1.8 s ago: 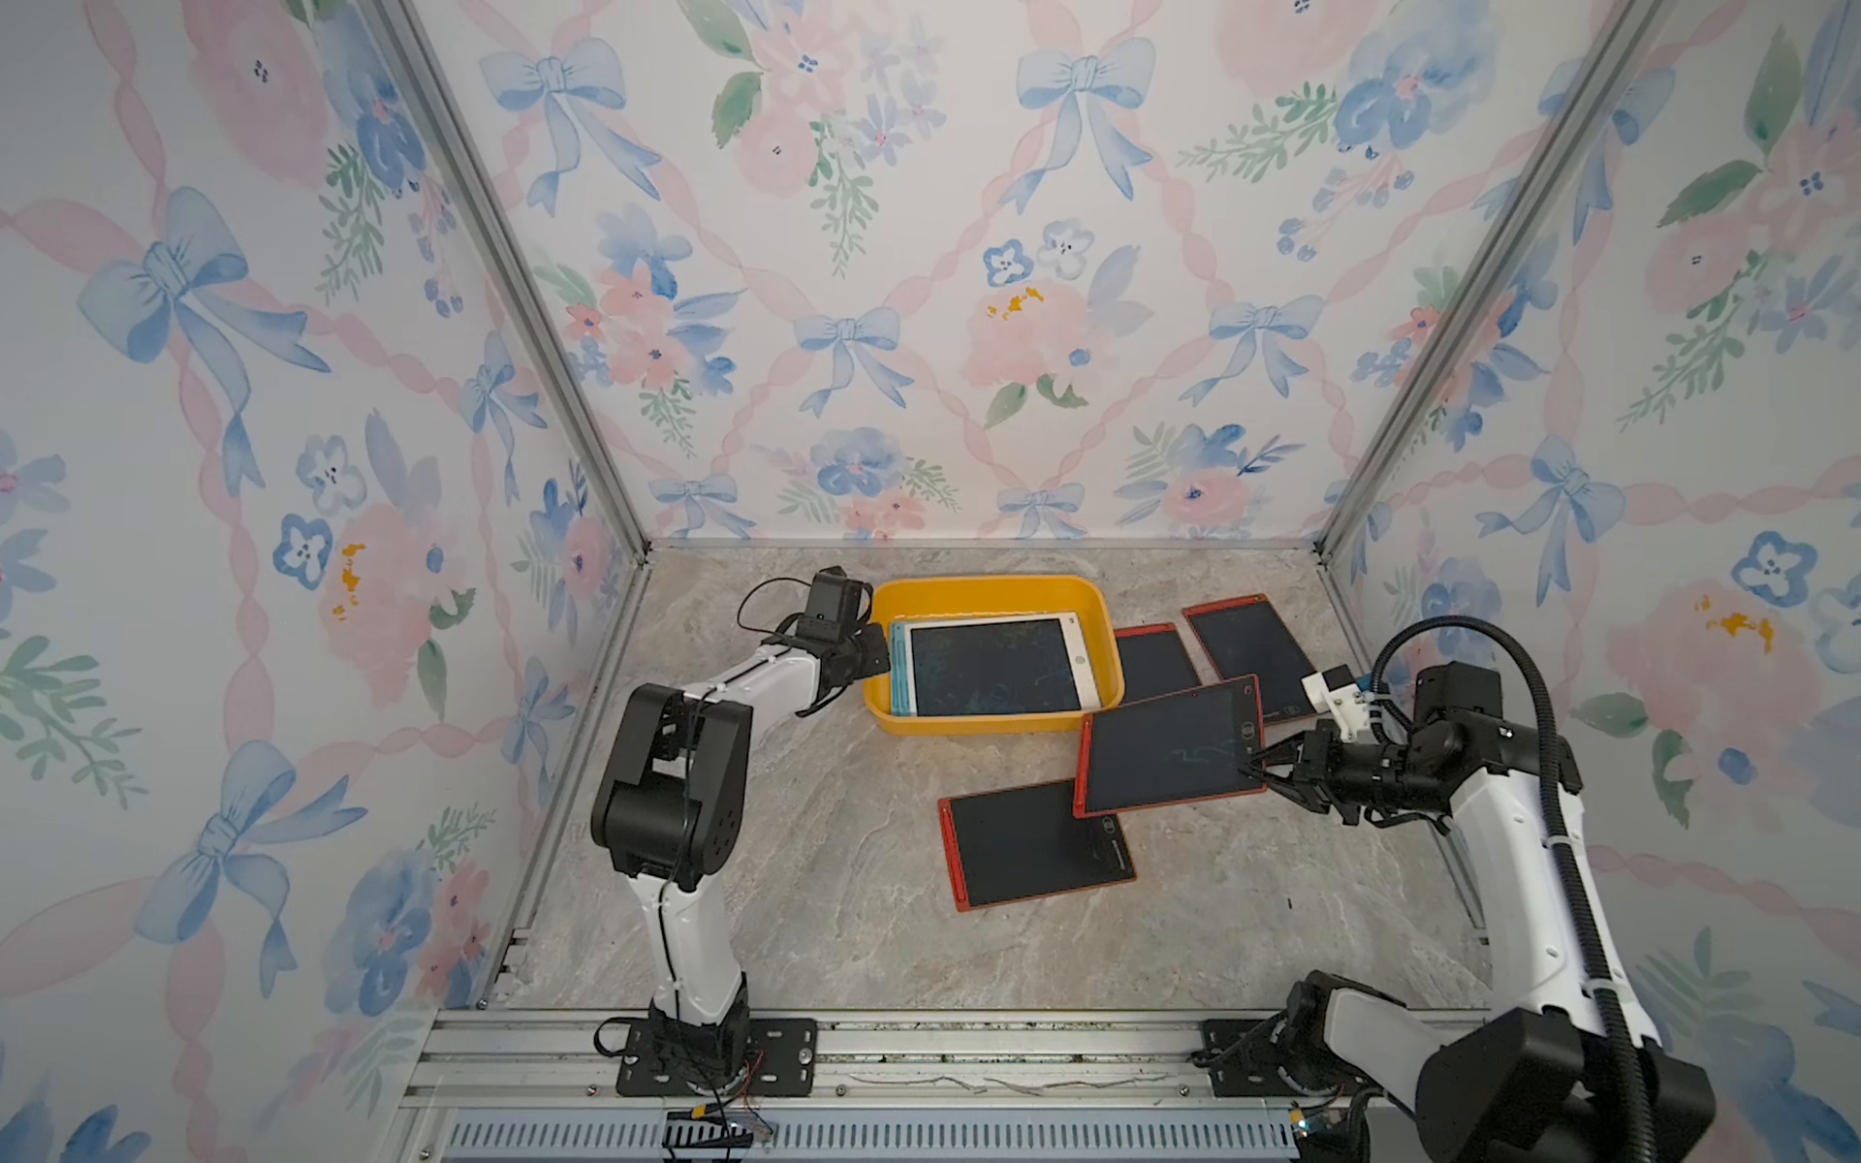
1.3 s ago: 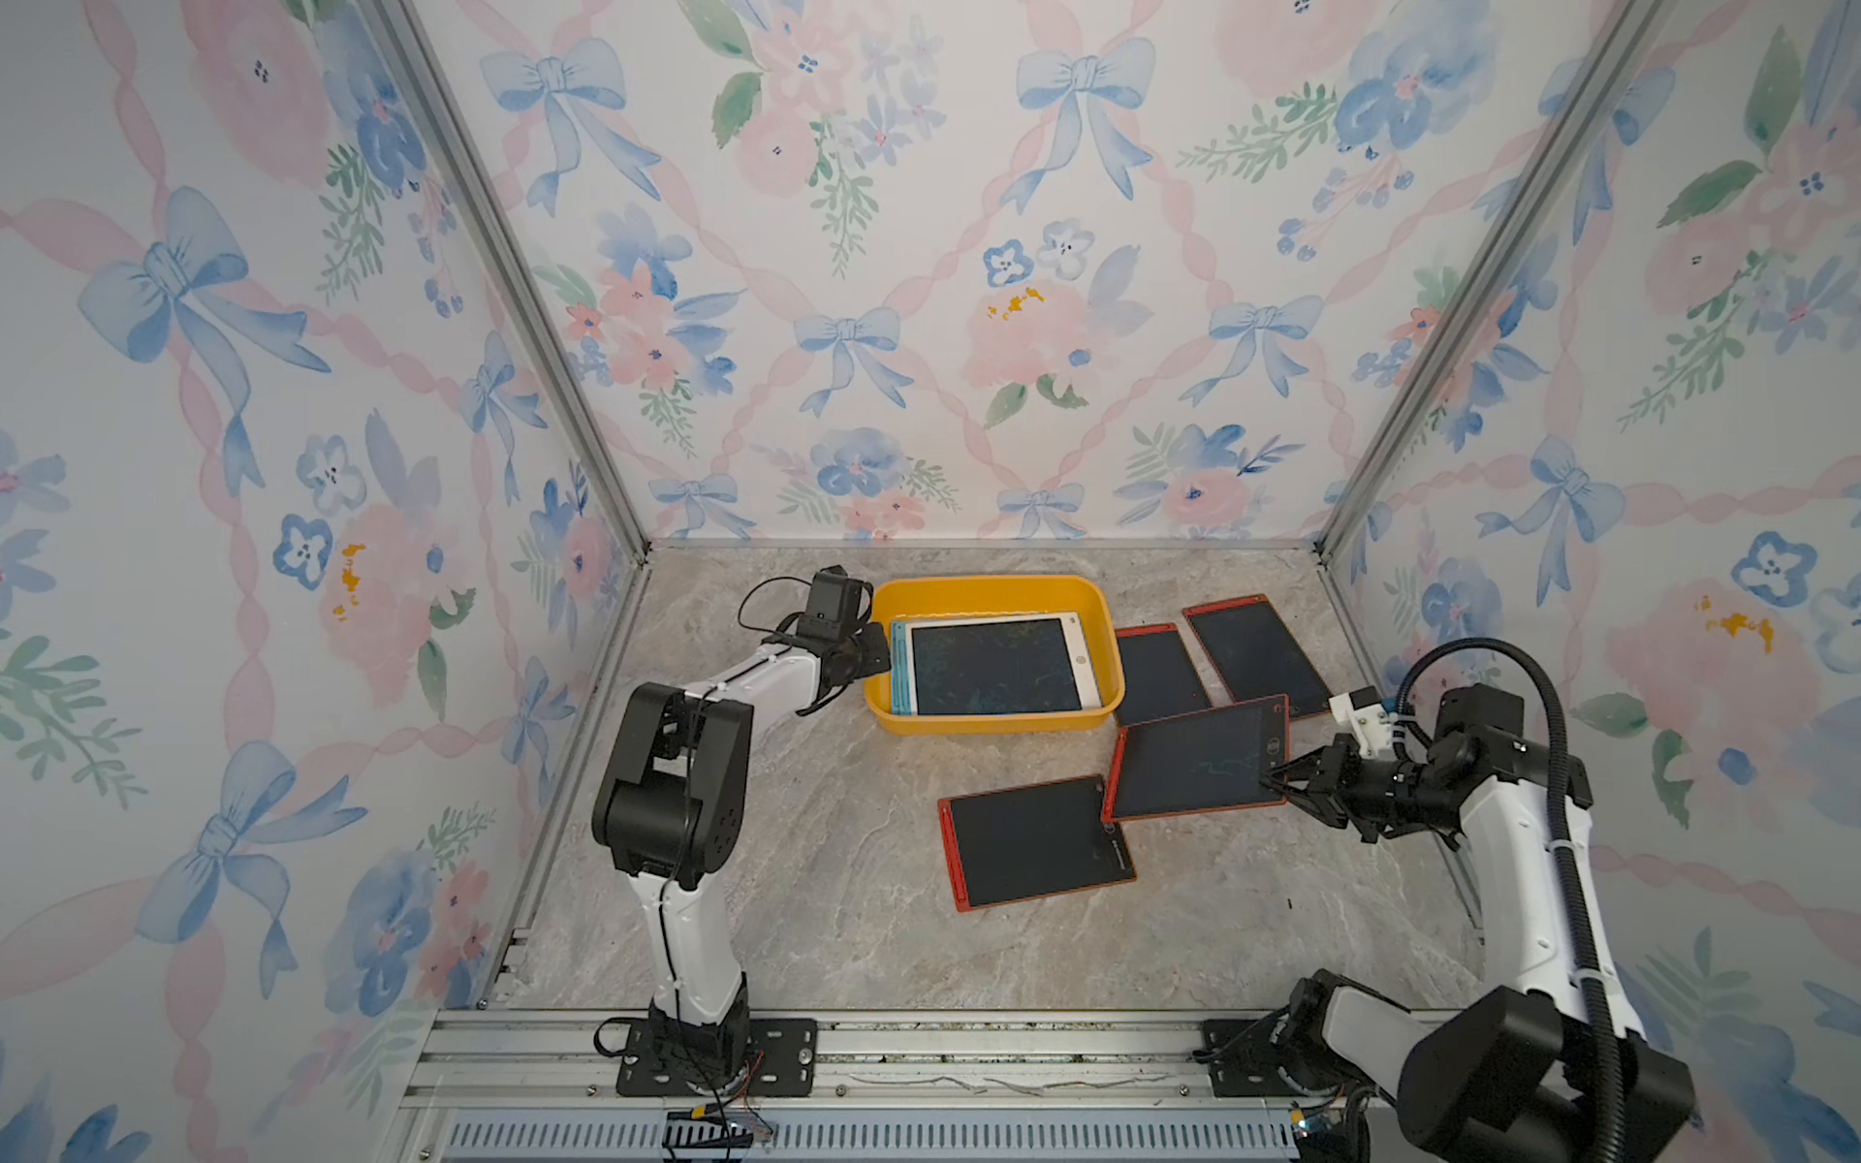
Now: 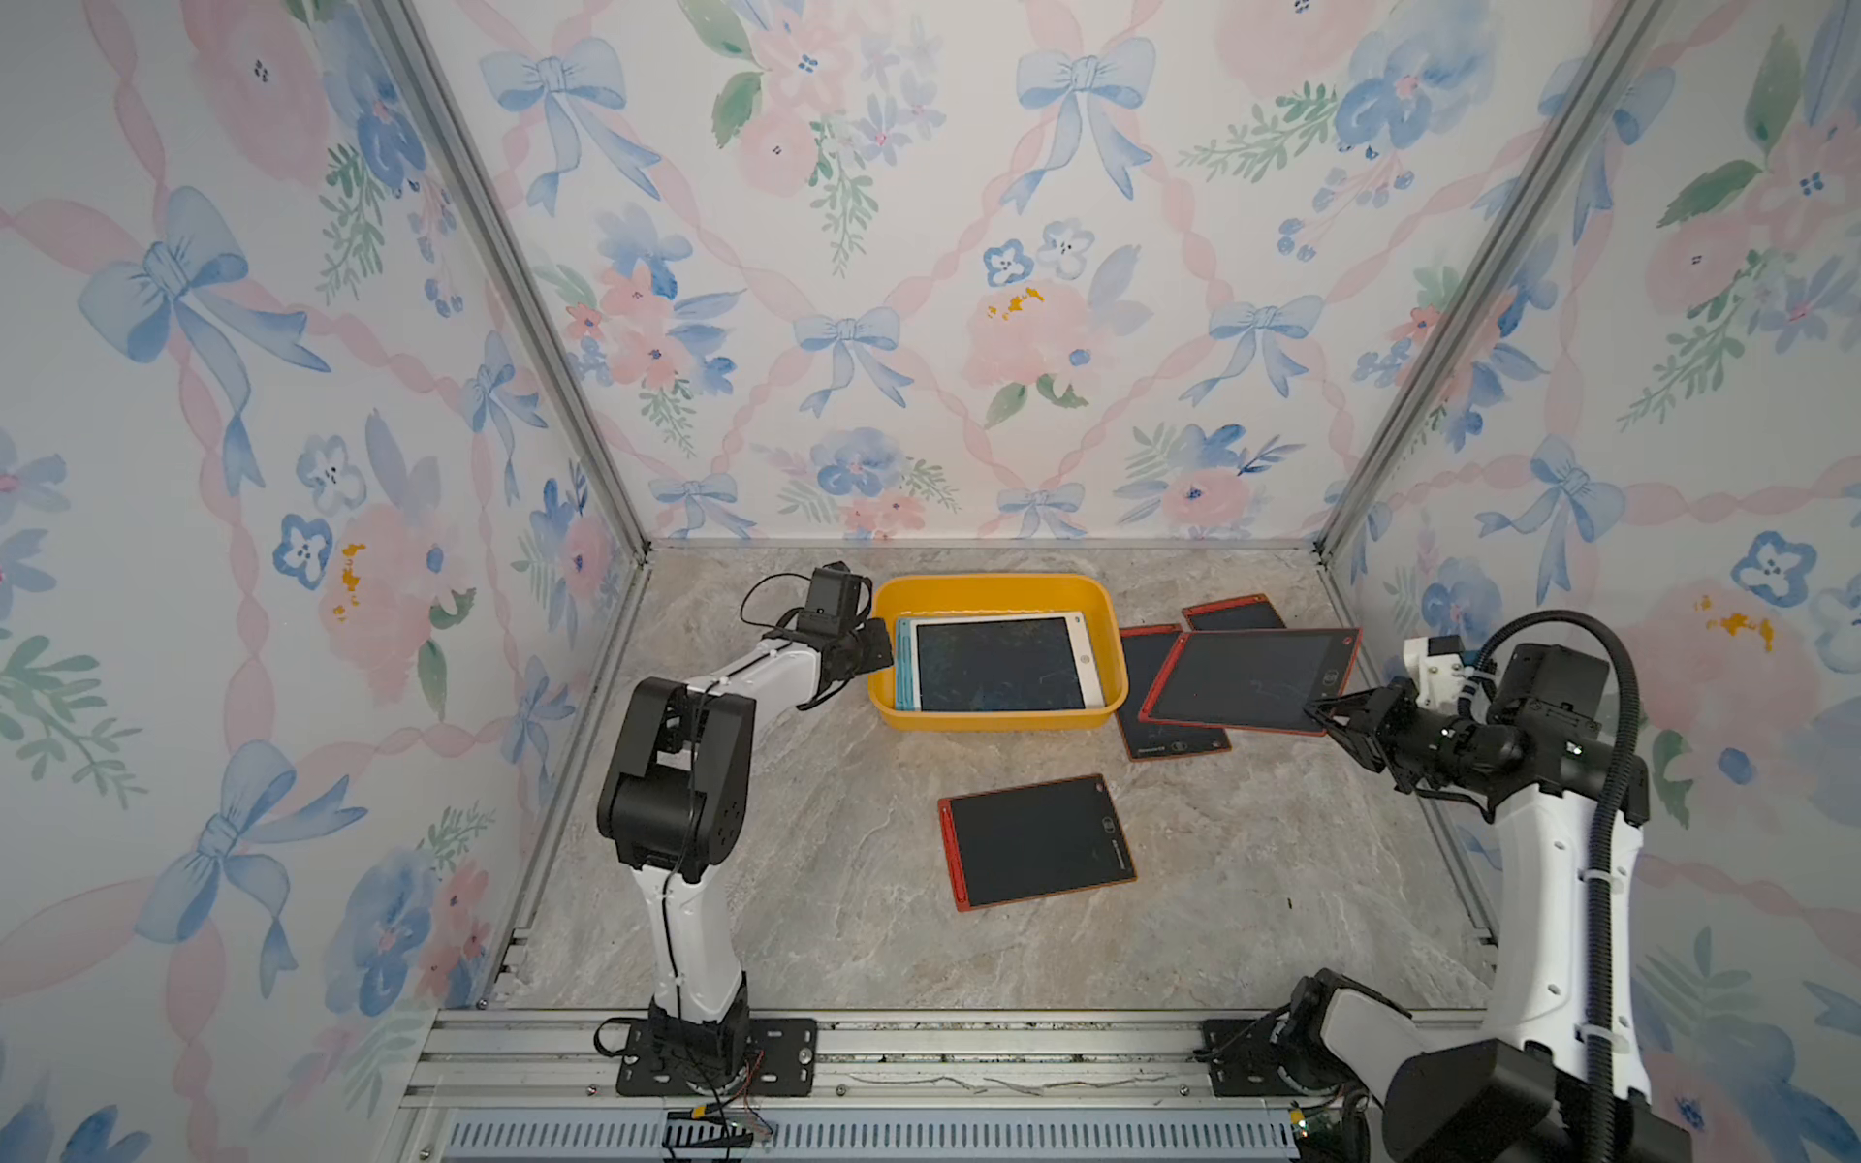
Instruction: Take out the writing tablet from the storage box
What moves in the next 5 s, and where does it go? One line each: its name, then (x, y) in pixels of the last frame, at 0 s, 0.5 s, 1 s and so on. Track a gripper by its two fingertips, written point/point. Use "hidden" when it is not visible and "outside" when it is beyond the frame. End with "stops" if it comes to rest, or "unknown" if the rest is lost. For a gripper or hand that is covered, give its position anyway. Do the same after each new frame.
red writing tablet: (1250, 677) (1082, 717) (913, 756) (846, 764) (829, 806) (819, 826) (817, 836) stops
robot's right gripper: (1295, 690)/(1296, 692) (1141, 704)/(1142, 705) (985, 763)/(986, 764) (914, 780)/(915, 782) (901, 817)/(902, 819) (894, 837)/(896, 841) (889, 847)/(898, 859) (893, 852)/(907, 867) (896, 856)/(912, 871) (890, 837)/(909, 850) (899, 801)/(949, 813)

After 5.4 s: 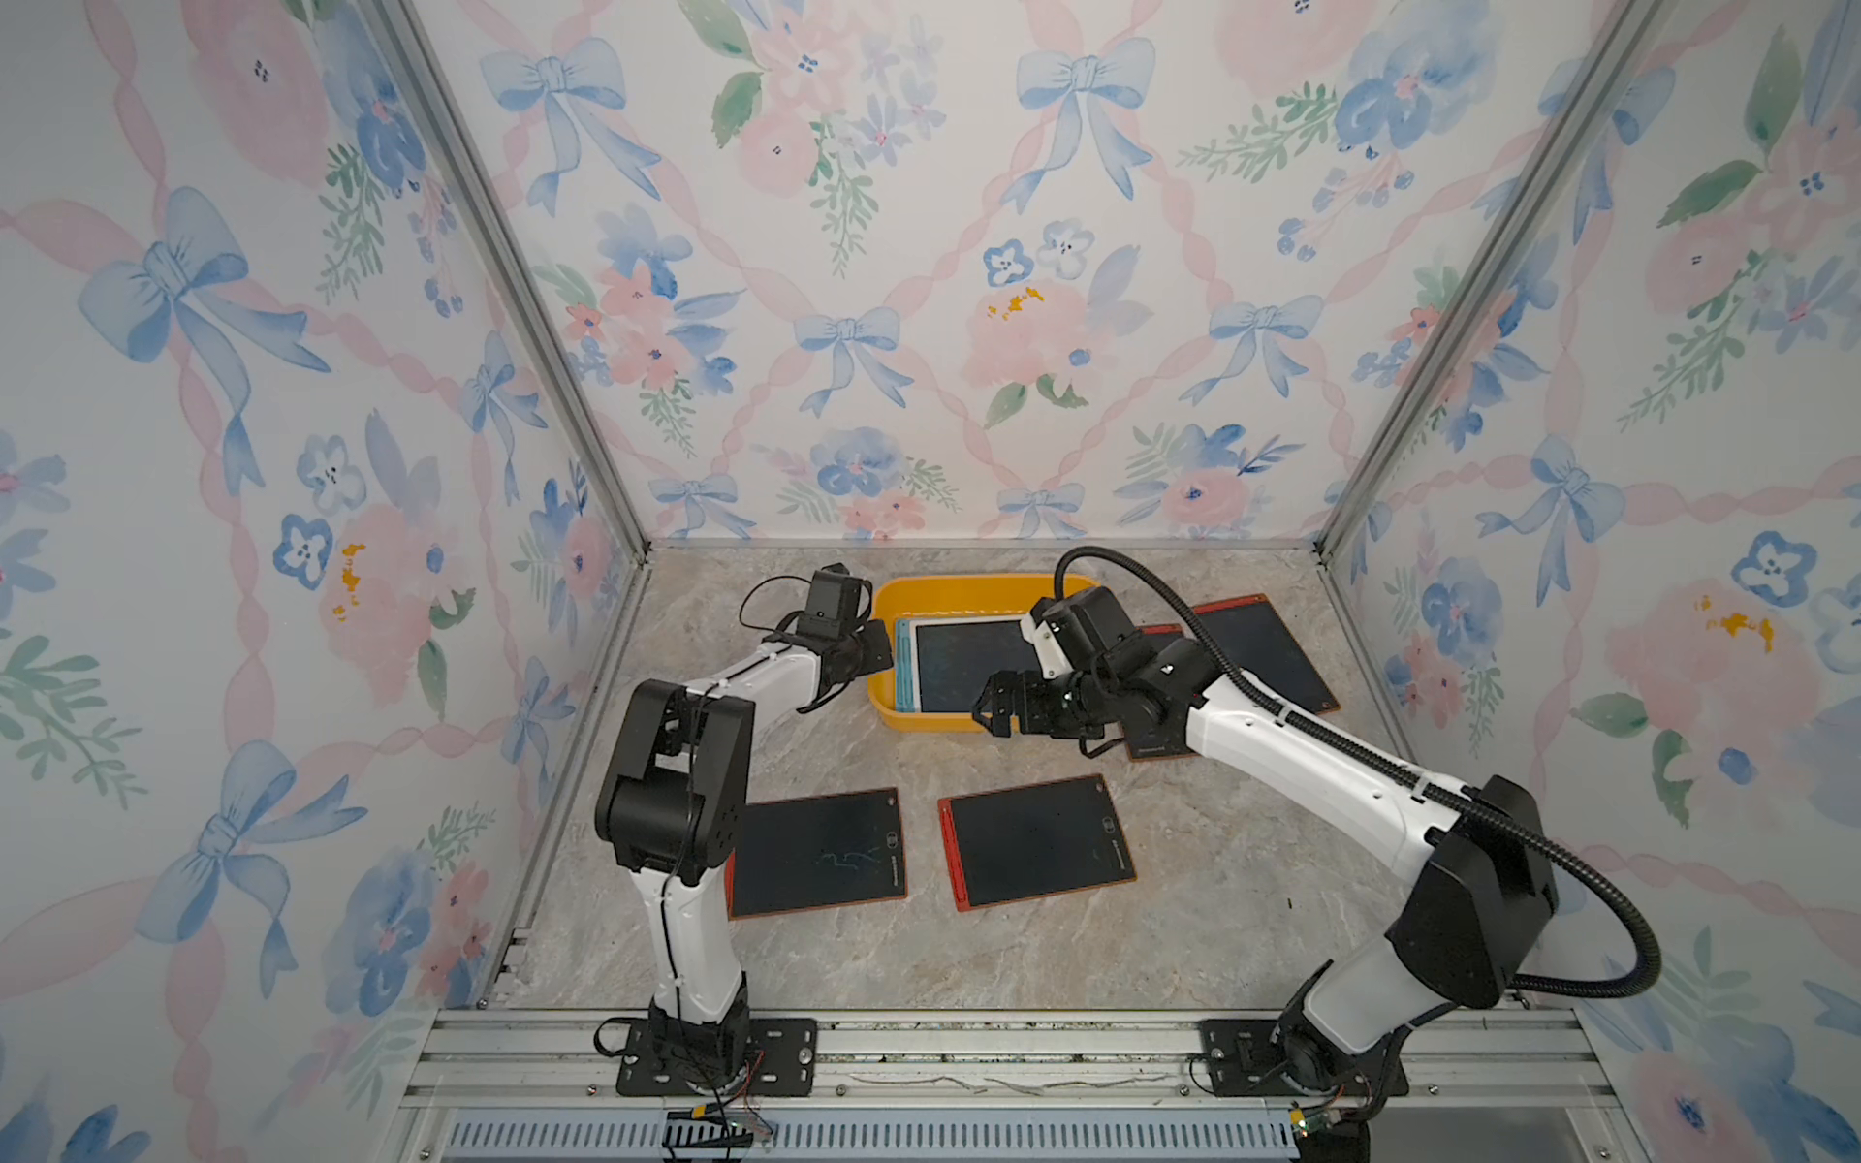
robot's right gripper: (967, 711)/(1021, 720) (1025, 623)/(1083, 629) (1019, 637)/(1077, 640) (1016, 645)/(1074, 650) (1022, 652)/(1079, 657) (1026, 659)/(1084, 666) (1027, 664)/(1084, 670) (1023, 672)/(1079, 679) (997, 675)/(1050, 683) (995, 679)/(1049, 686) (1026, 671)/(1082, 679)

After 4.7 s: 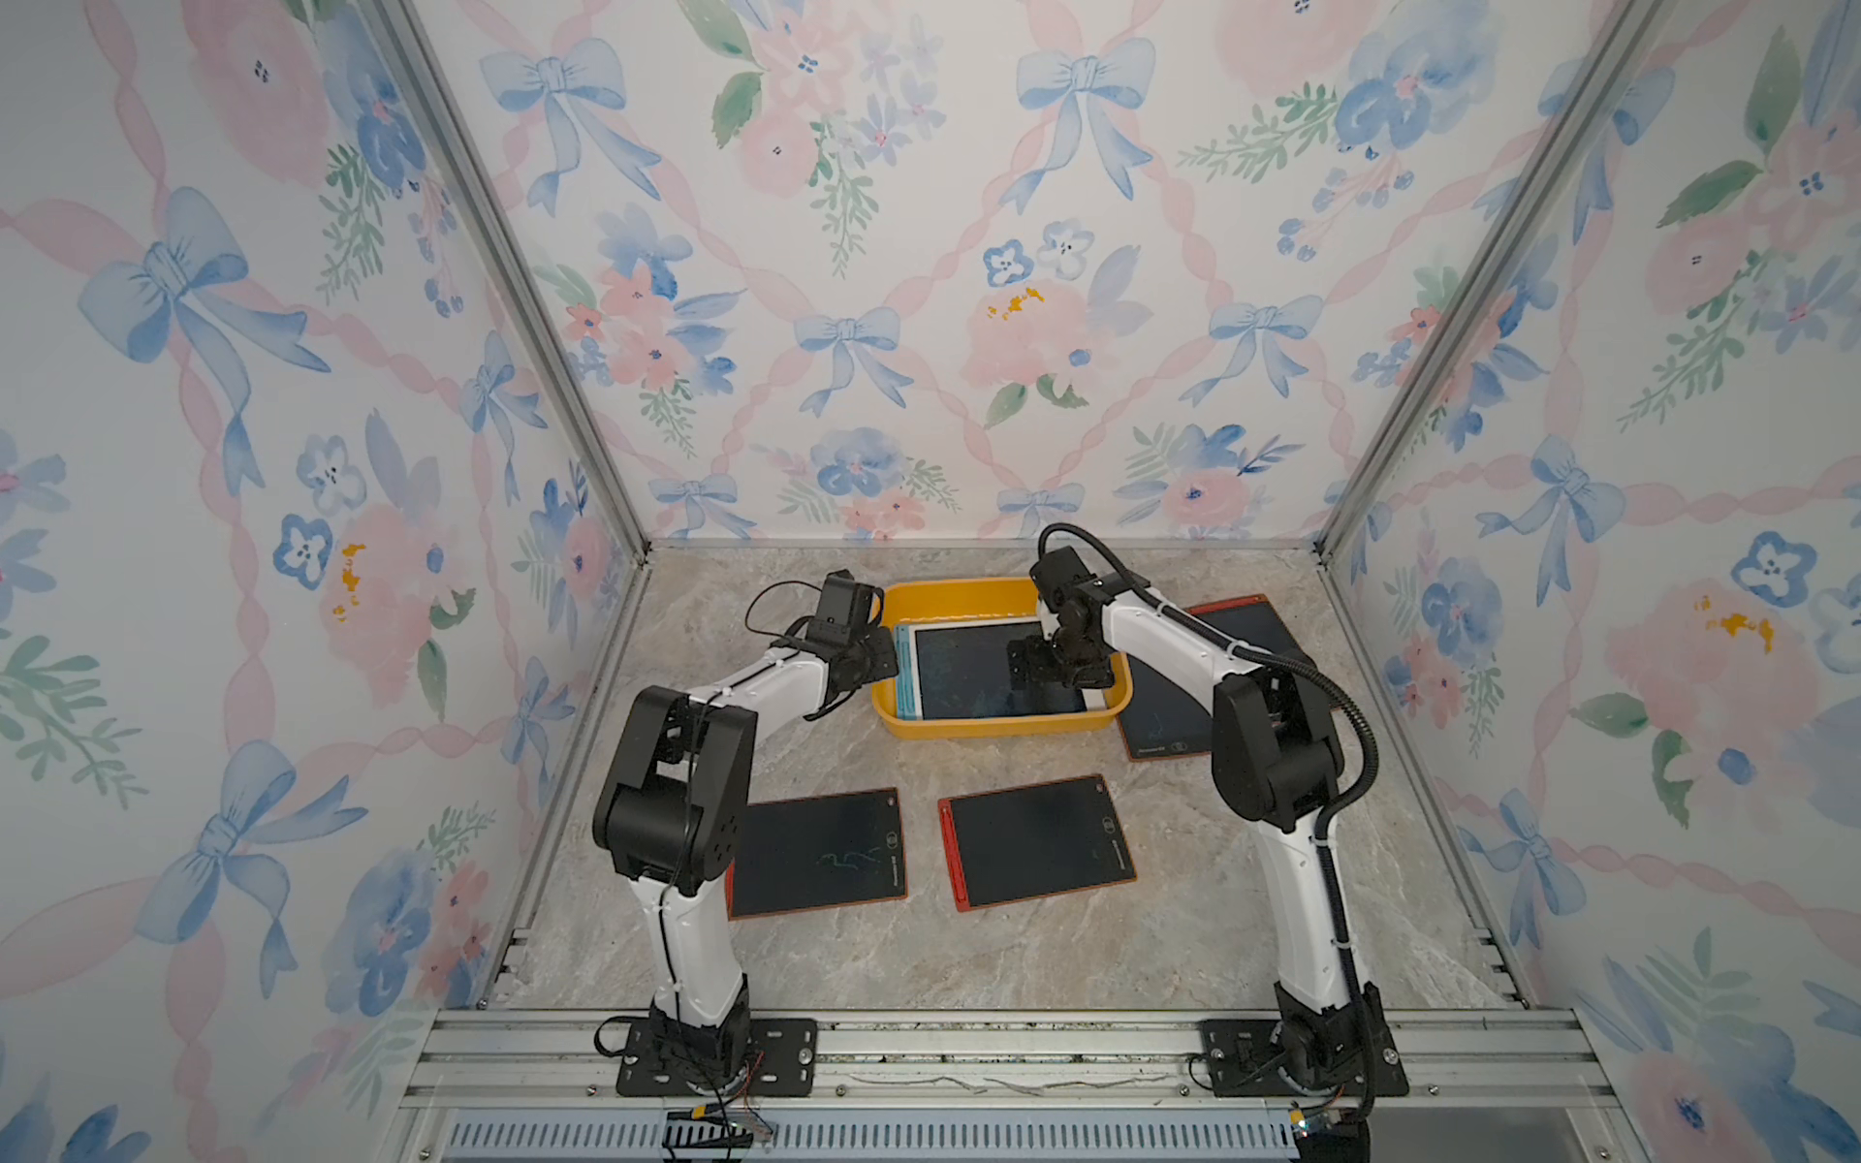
robot's right gripper: (1008, 676)/(1063, 683) (1029, 671)/(1085, 678) (1027, 672)/(1083, 679) (1005, 669)/(1058, 679) (1002, 669)/(1055, 681) (1011, 638)/(1065, 650) (1013, 637)/(1067, 649) (1017, 635)/(1071, 648) (1017, 645)/(1071, 658) stops

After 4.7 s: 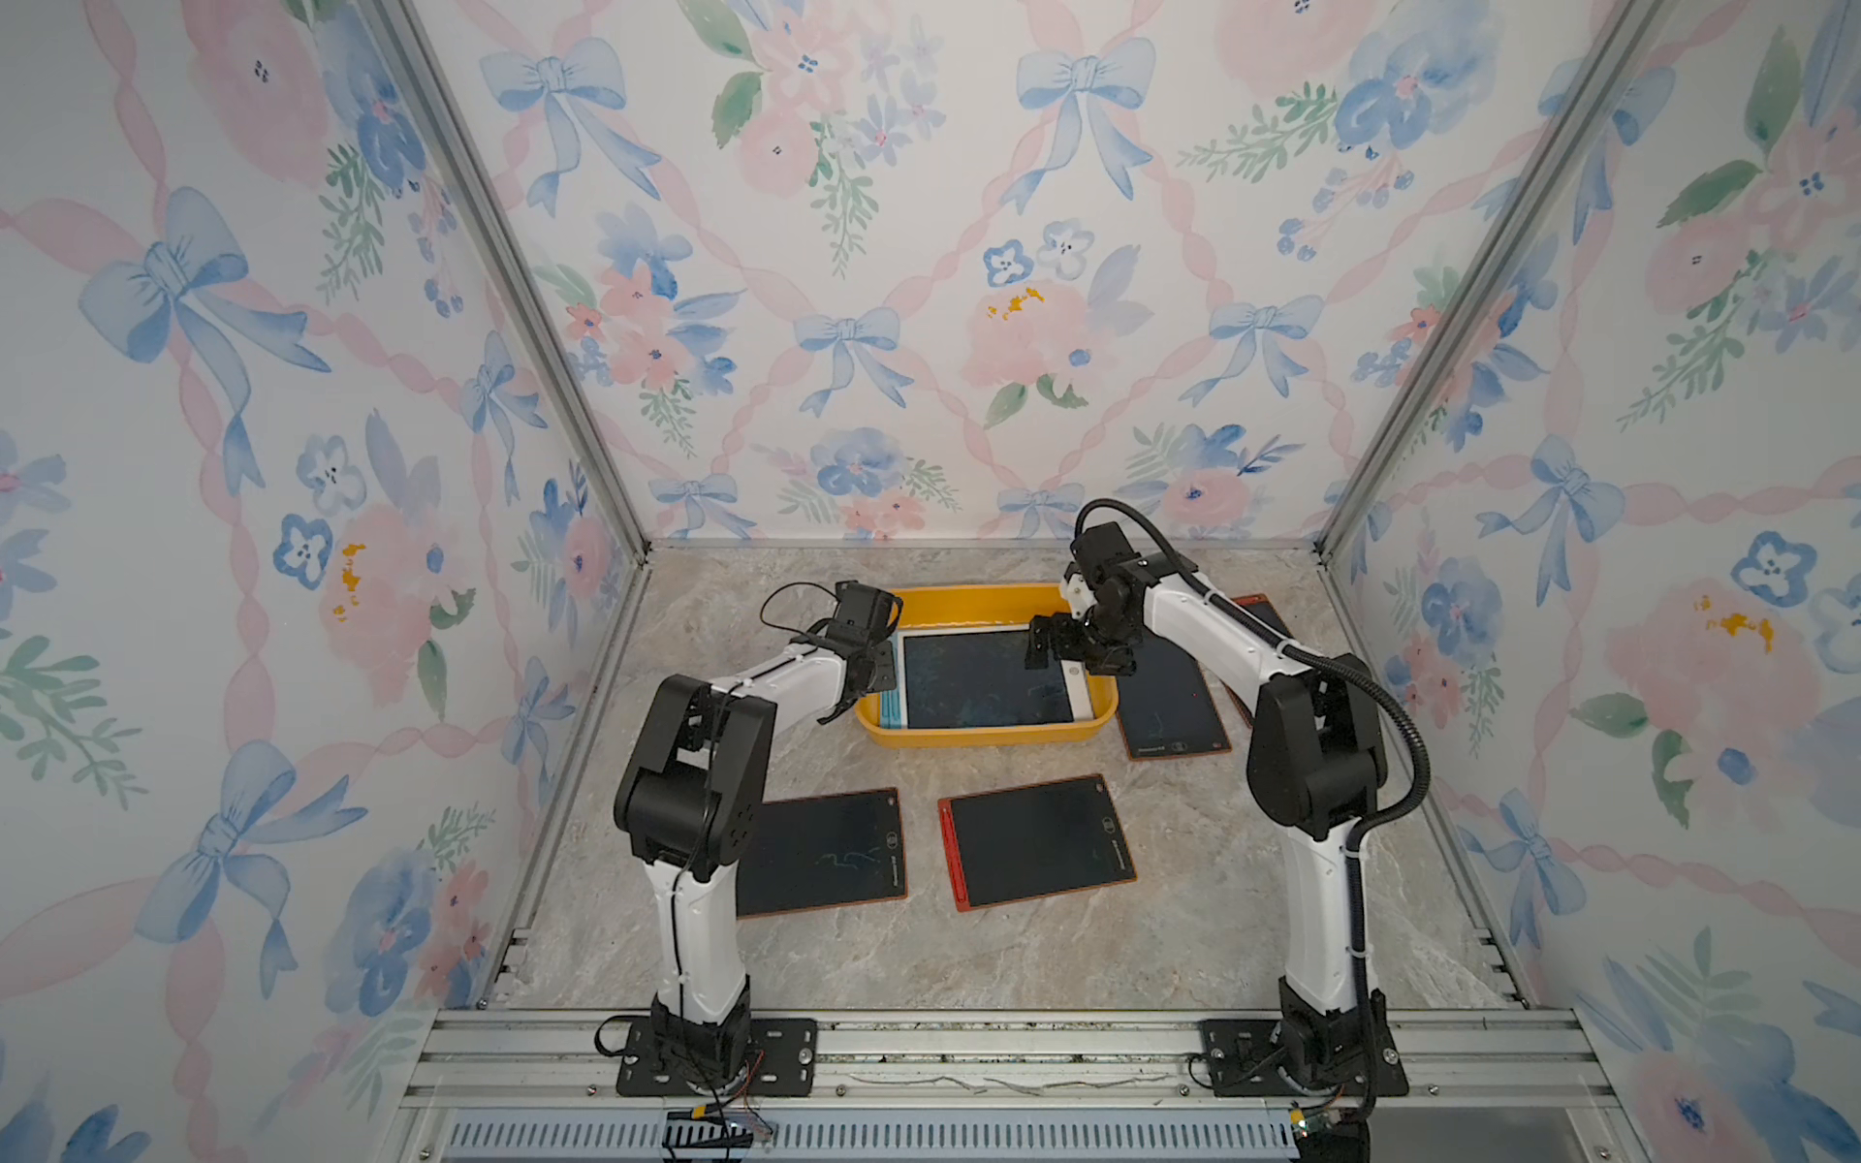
robot's right gripper: (1023, 652)/(1076, 666) (1030, 642)/(1084, 656) (1025, 622)/(1082, 632) (1026, 629)/(1084, 638) (1006, 636)/(1065, 639) (1005, 639)/(1066, 636) (1010, 663)/(1069, 660) (1001, 684)/(1057, 690) (995, 679)/(1048, 691) (1017, 672)/(1057, 690) (1032, 661)/(1059, 676)

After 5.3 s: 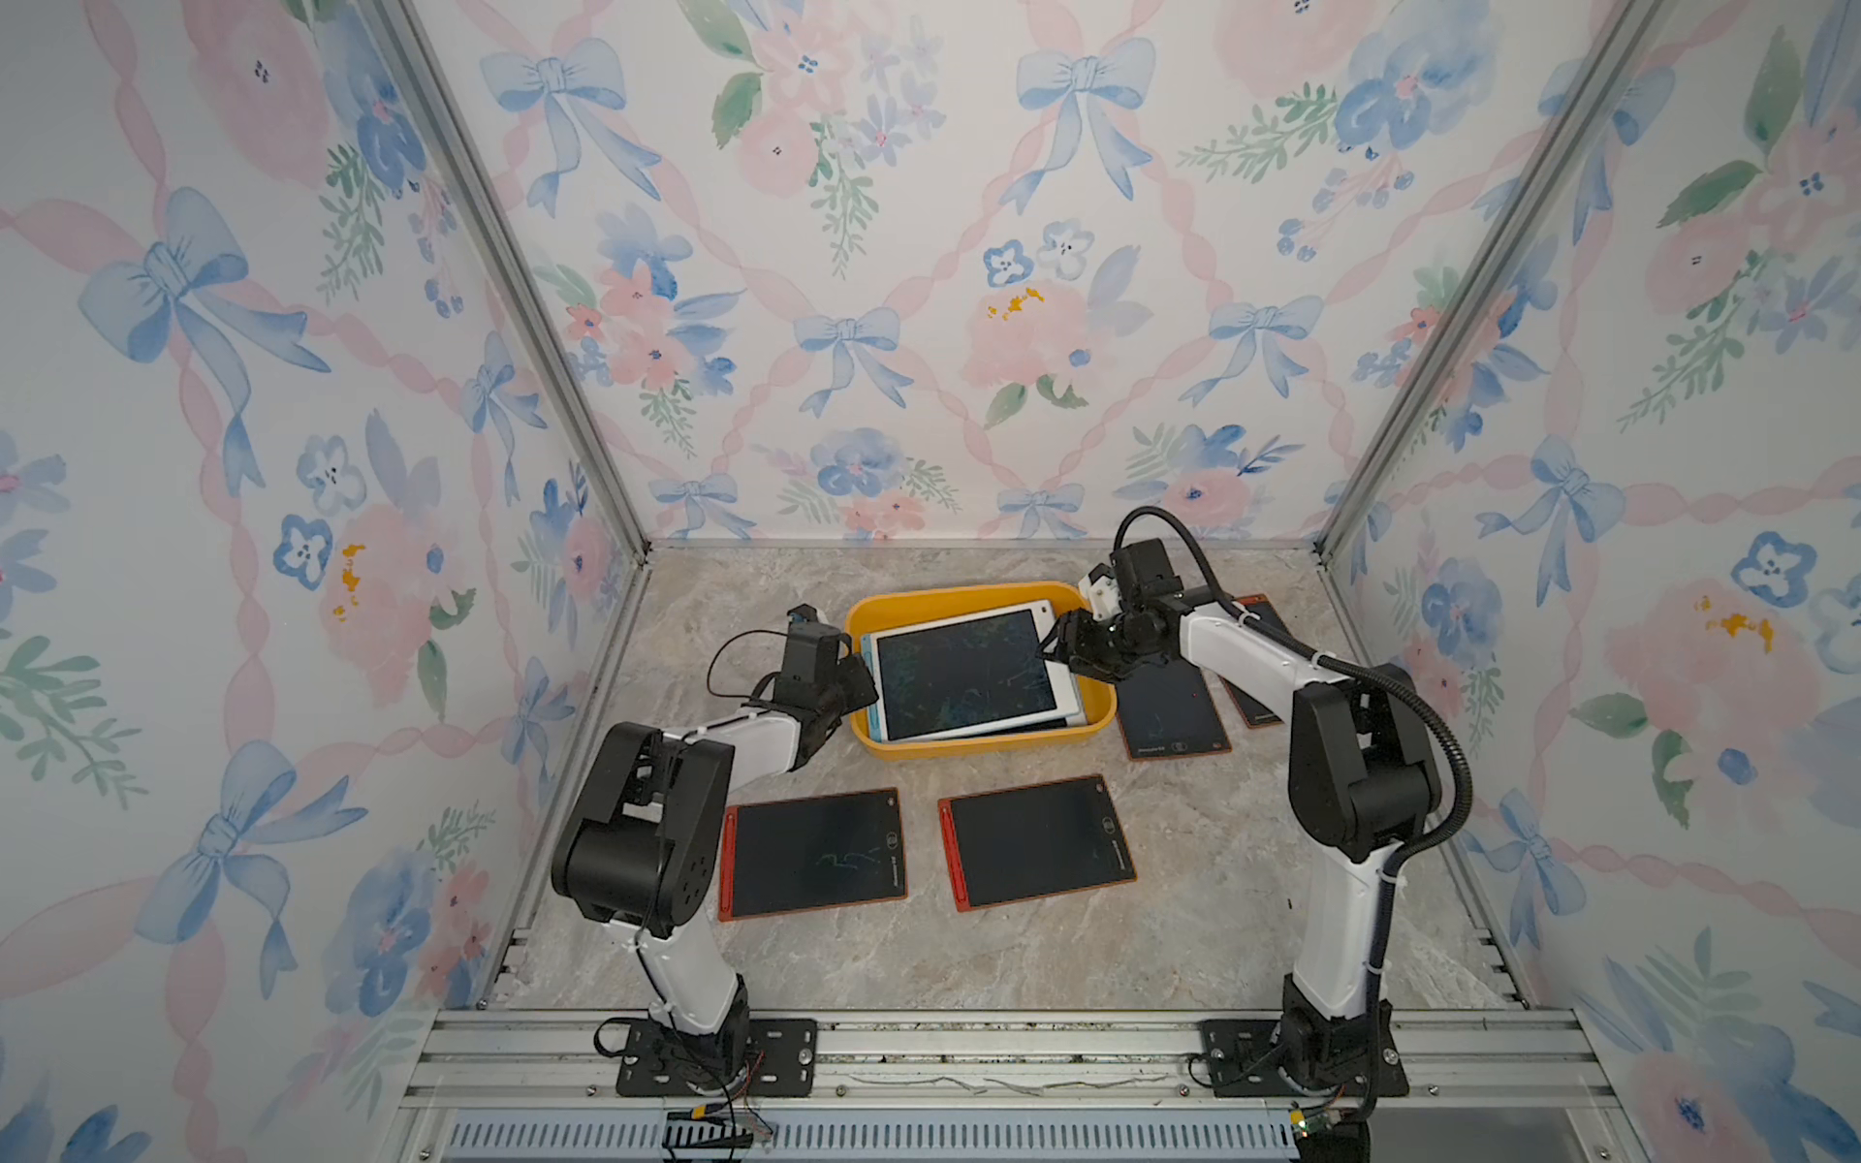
white and blue writing tablet: (965, 672) (965, 669) (968, 672) (968, 668) (970, 666) (979, 659) (993, 645) (1007, 633) (1010, 628) (1014, 619) (1009, 574)
robot's left gripper: (861, 675)/(863, 674) (857, 673)/(859, 672) (859, 676)/(861, 675) (863, 677)/(865, 676) (864, 677)/(866, 676) (864, 677)/(866, 676) (864, 677)/(866, 676) (865, 666)/(868, 665) (866, 665)/(869, 664) (867, 665)/(885, 658) (834, 638)/(864, 628)
robot's right gripper: (1035, 645)/(1059, 660) (1034, 643)/(1054, 658) (1038, 649)/(1053, 666) (1033, 639)/(1044, 657) (1025, 657)/(1034, 668) (1032, 656)/(1034, 659) (1040, 645)/(1041, 646) (1061, 616)/(1062, 617) (1064, 613)/(1065, 614) (1069, 610)/(1070, 611) (1071, 569)/(1072, 571)

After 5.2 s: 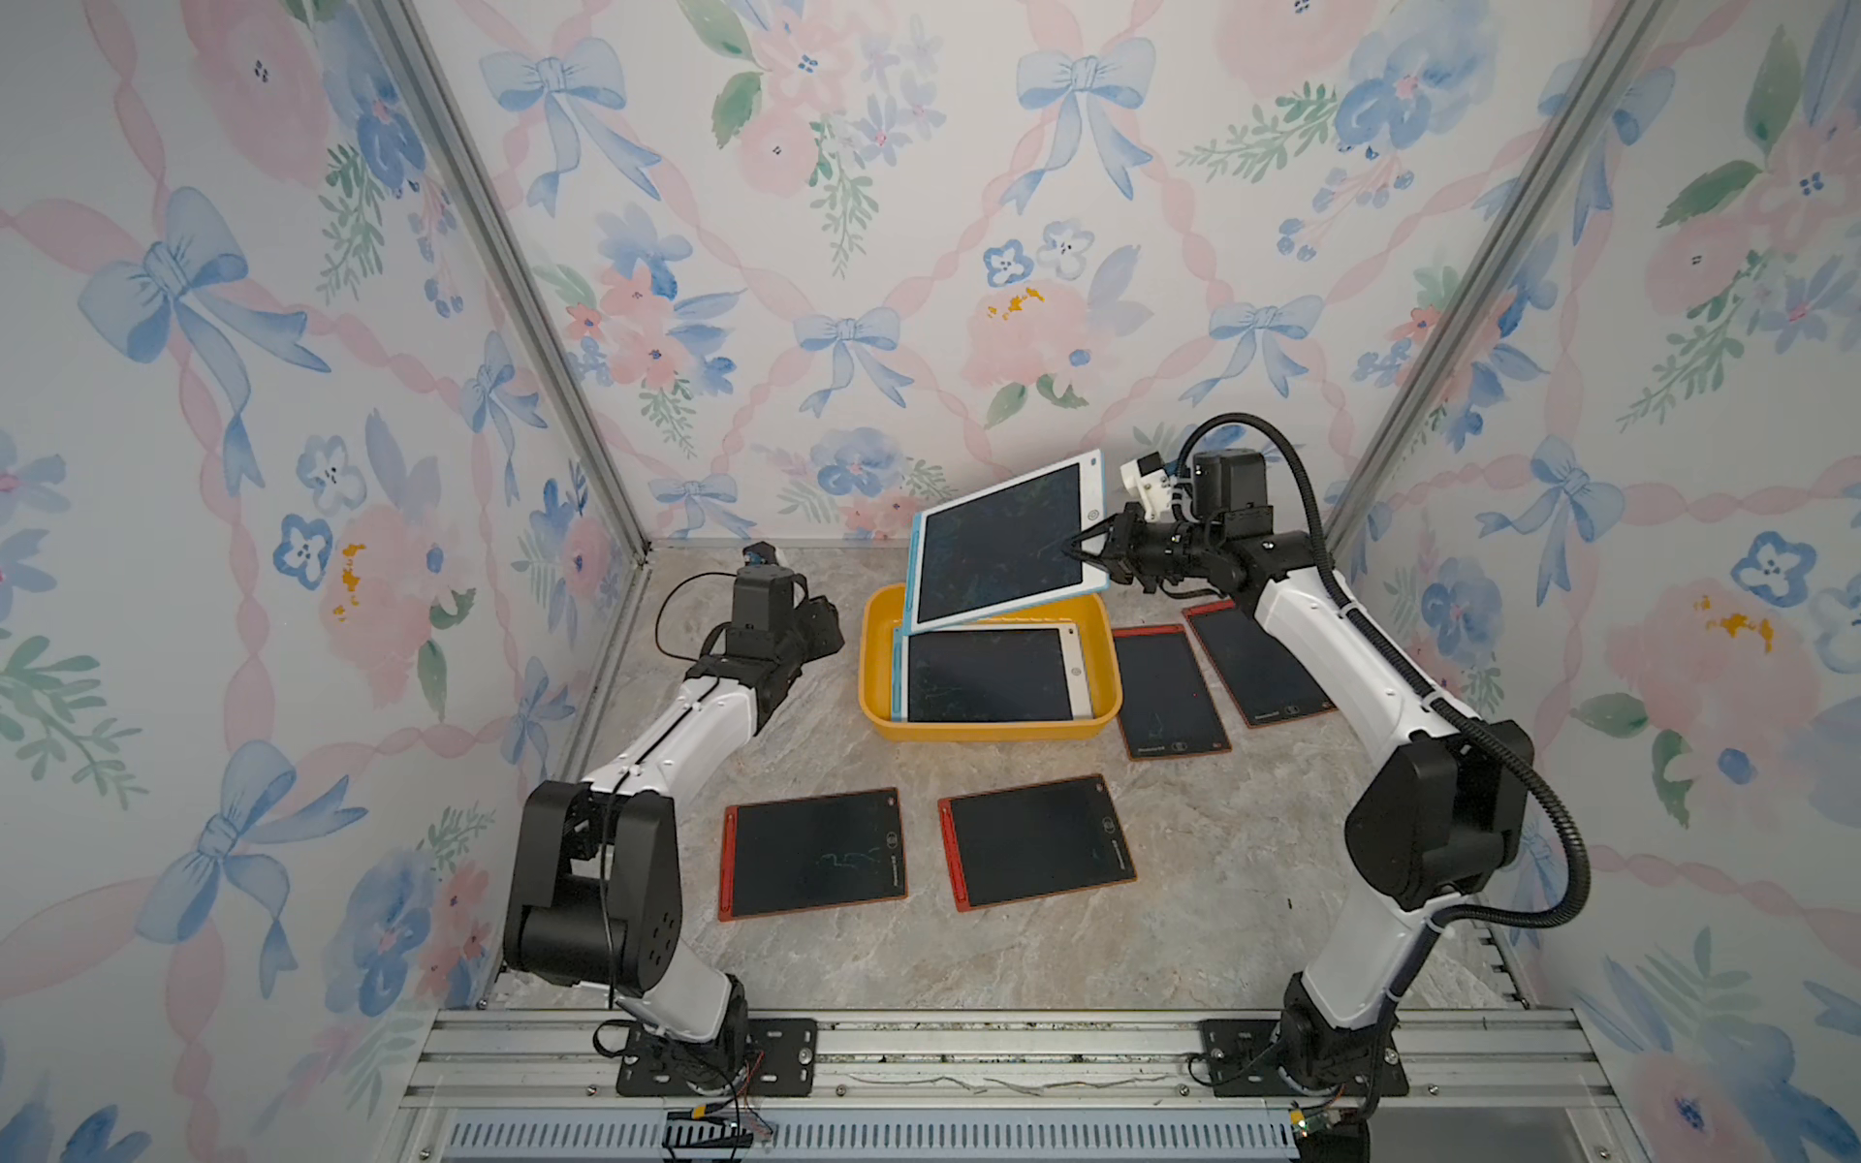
white and blue writing tablet: (1006, 547) (872, 582) (760, 617) (741, 649) (739, 672) (739, 675) (744, 677) (747, 680) (749, 689) stops
robot's left gripper: (802, 624)/(834, 612) (662, 620)/(697, 598) (627, 634)/(661, 609) (628, 640)/(662, 615) (632, 643)/(665, 618) (634, 645)/(667, 620) (637, 648)/(669, 623) (638, 648)/(670, 624) (638, 648)/(671, 624) (653, 648)/(685, 624) (788, 630)/(823, 616)
robot's right gripper: (1062, 547)/(1063, 548) (919, 557)/(920, 559) (824, 623)/(825, 625) (802, 648)/(803, 650) (798, 667)/(800, 671) (798, 668)/(805, 679) (803, 665)/(818, 683) (808, 664)/(832, 688) (816, 656)/(843, 678) (834, 636)/(864, 656) (970, 579)/(1010, 601)

